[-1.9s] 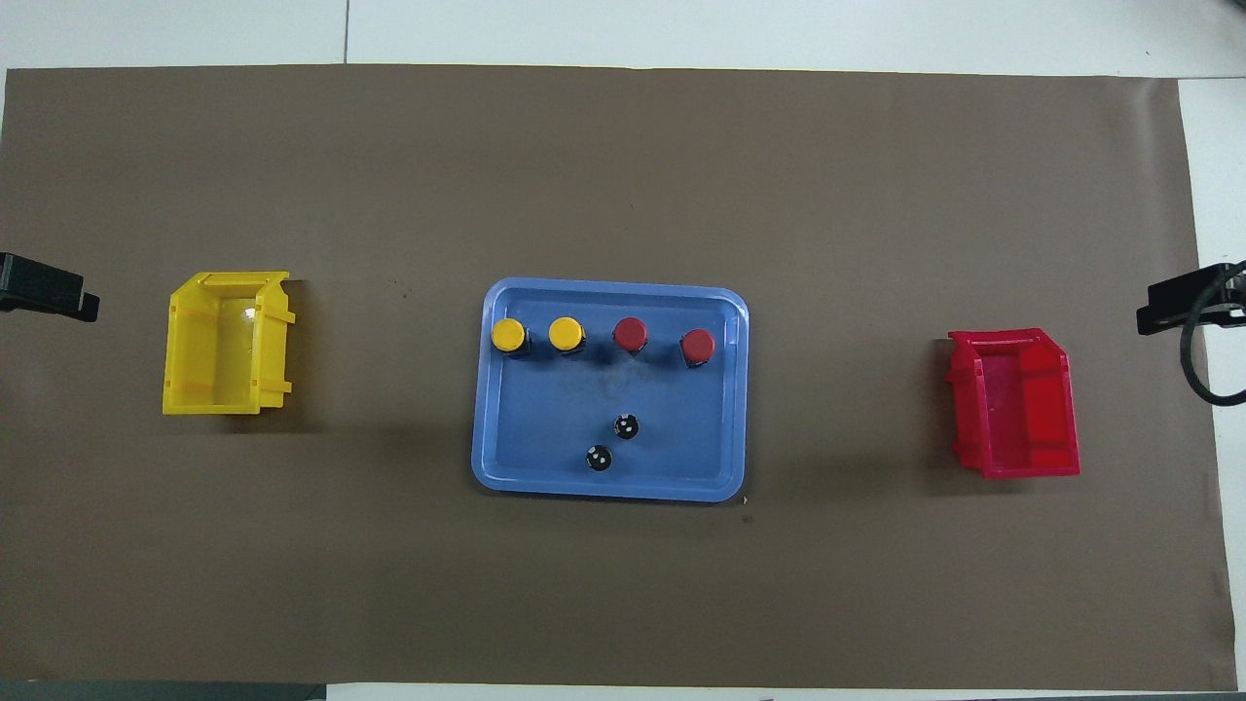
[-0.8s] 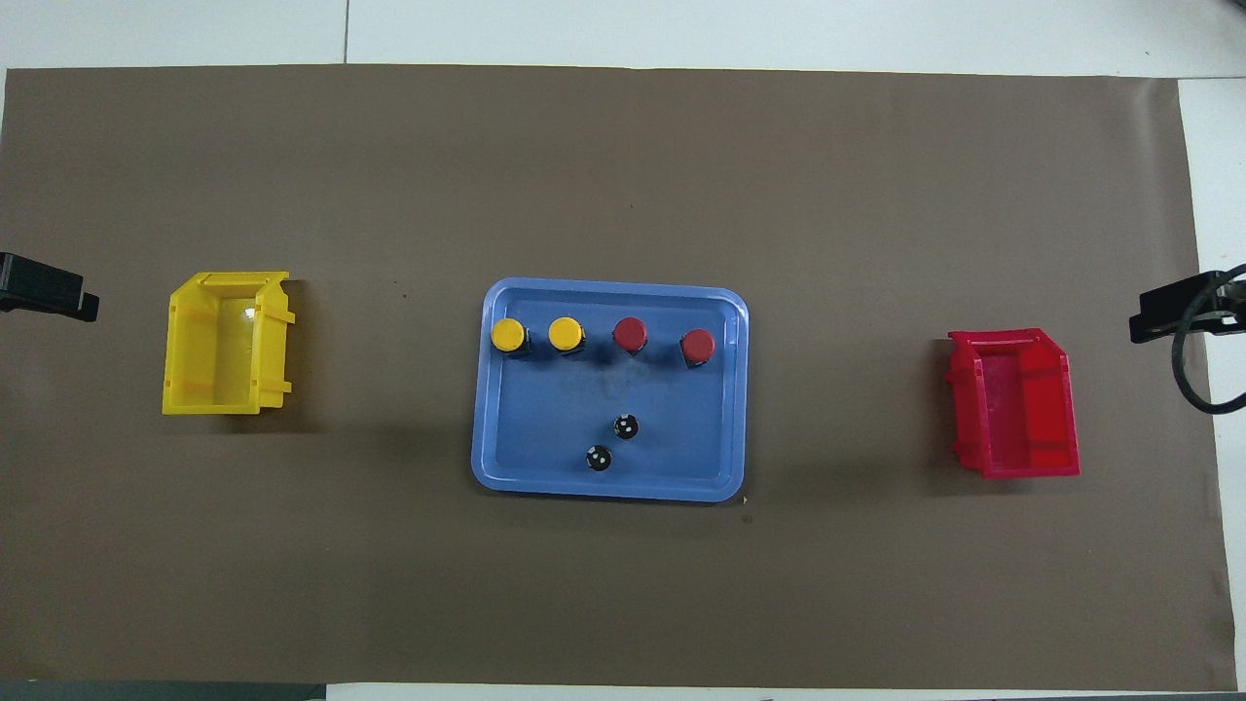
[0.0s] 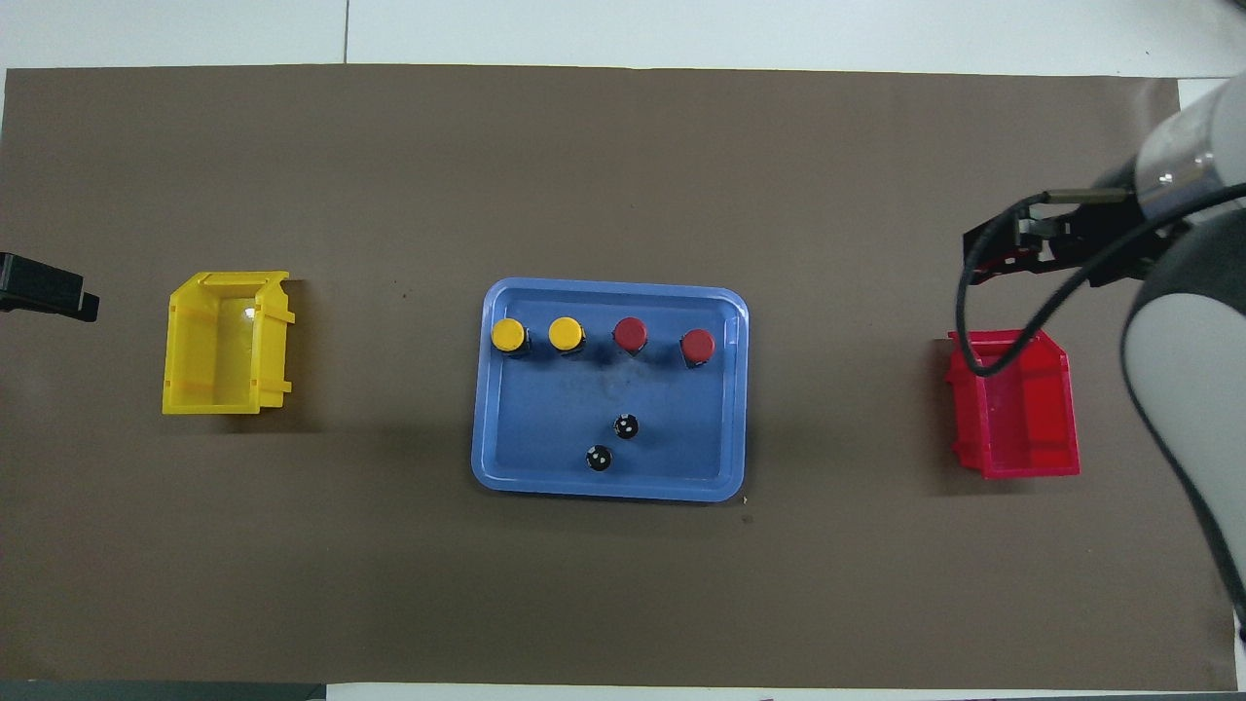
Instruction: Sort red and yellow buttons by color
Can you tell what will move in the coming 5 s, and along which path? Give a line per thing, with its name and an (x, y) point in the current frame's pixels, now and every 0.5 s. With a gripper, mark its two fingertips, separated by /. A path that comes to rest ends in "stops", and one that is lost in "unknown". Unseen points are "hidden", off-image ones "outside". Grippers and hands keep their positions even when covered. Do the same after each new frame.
red button: (697, 347) (697, 347) (697, 347) hidden hidden hidden hidden hidden (1025, 403) (1017, 418) (1016, 428)
yellow button: (508, 335) (508, 335) (508, 335) (508, 335) (508, 335) (508, 335) (508, 335) hidden hidden hidden (421, 325)
robot's left gripper: (71, 304)/outside (71, 304)/outside (71, 304)/outside (72, 305)/outside (67, 307)/outside (56, 306)/outside (227, 260)/(134, 276) (491, 302)/(429, 325) (535, 329)/(483, 348) (522, 334)/(494, 345) (467, 322)/(436, 336)
robot's right gripper: (1044, 266)/(932, 264) (758, 271)/(670, 261) (739, 330)/(664, 322) (734, 344)/(671, 338) (713, 354)/(664, 350) (715, 342)/(684, 341) (850, 286)/(814, 284) (1068, 374)/(1033, 372) (1052, 404)/(1020, 400) (1028, 426)/(998, 422) (1029, 429)/(999, 426)

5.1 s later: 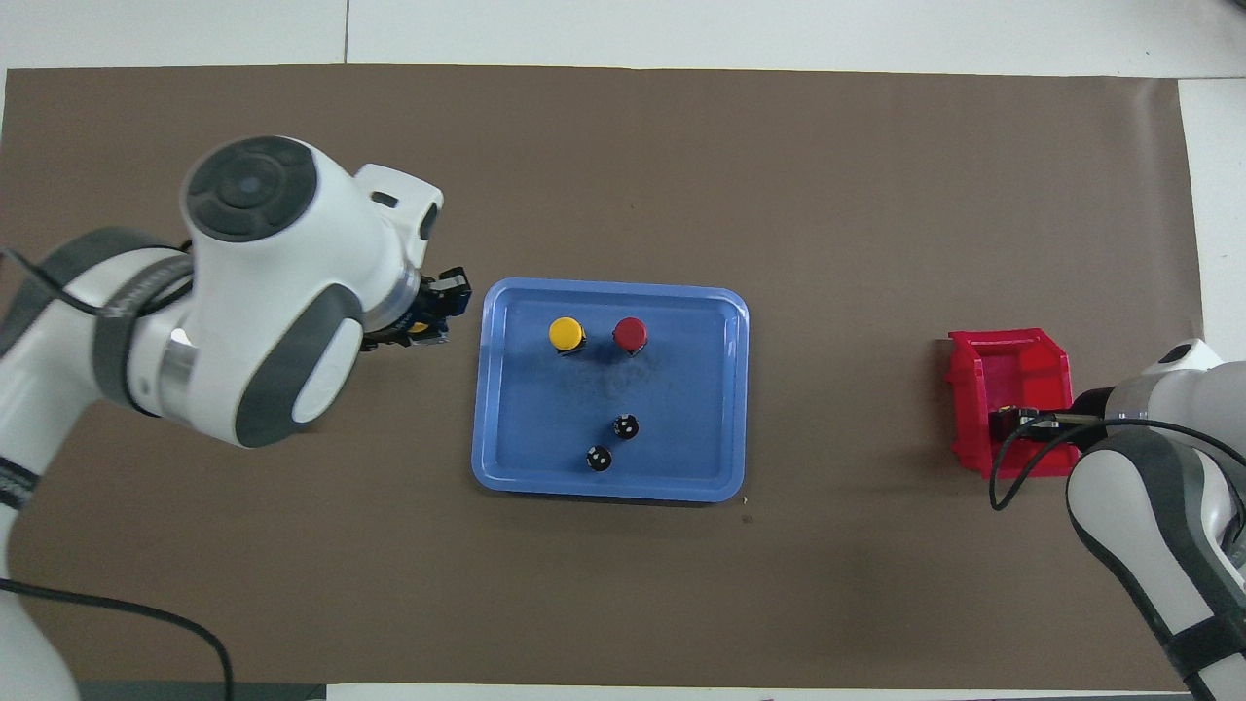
red button: (629, 335) (629, 335) (629, 335) (629, 335) hidden hidden hidden hidden hidden hidden (988, 307)
yellow button: (421, 325) (197, 315) (202, 343) (220, 362) (219, 365) (218, 366) (218, 366) (218, 366) (218, 366) (218, 366) hidden
robot's left gripper: (442, 319)/(410, 332) (184, 310)/(148, 318) (188, 340)/(155, 346) (214, 361)/(184, 366) (221, 364)/(185, 370) (212, 353)/(166, 360) (102, 329)/outside (31, 319)/outside (48, 316)/outside (224, 264)/(127, 276) (536, 290)/(460, 309)
robot's right gripper: (1029, 429)/(999, 426) (1036, 427)/(1000, 425) (1074, 392)/(1031, 394) (947, 274)/(861, 277) (706, 267)/(625, 267) (674, 294)/(604, 294) (668, 319)/(601, 318) (665, 324)/(608, 324) (648, 328)/(616, 328) (759, 279)/(723, 276) (1023, 294)/(984, 296)

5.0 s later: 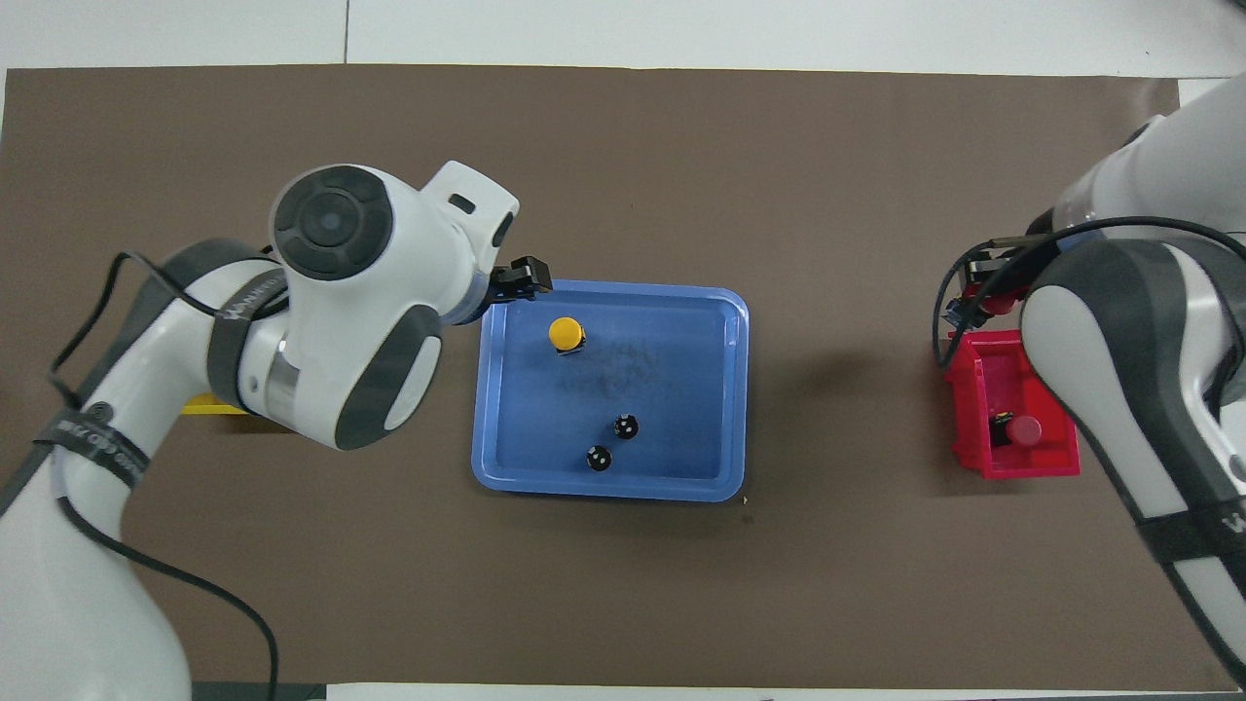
red button: (987, 306) (1019, 347) (1013, 367) (1006, 373) stops
yellow button: (567, 335) (567, 335) hidden hidden (401, 312) (170, 278) (173, 298) (187, 302) (202, 305) (214, 308) (216, 308)
robot's left gripper: (530, 288)/(454, 307) (588, 313)/(521, 331) (580, 319)/(523, 335) (568, 323)/(537, 332) (351, 280)/(314, 289) (157, 260)/(117, 263) (170, 287)/(133, 288) (194, 299)/(159, 300) (212, 298)/(178, 298) (223, 298)/(166, 298) (183, 280)/(110, 280)
robot's right gripper: (1017, 292)/(978, 294) (1073, 332)/(1038, 336) (1044, 354)/(1011, 358) (1031, 361)/(999, 365) (1026, 363)/(986, 369) (1083, 331)/(1019, 342) outside/(1149, 331) outside/(1178, 312) stops

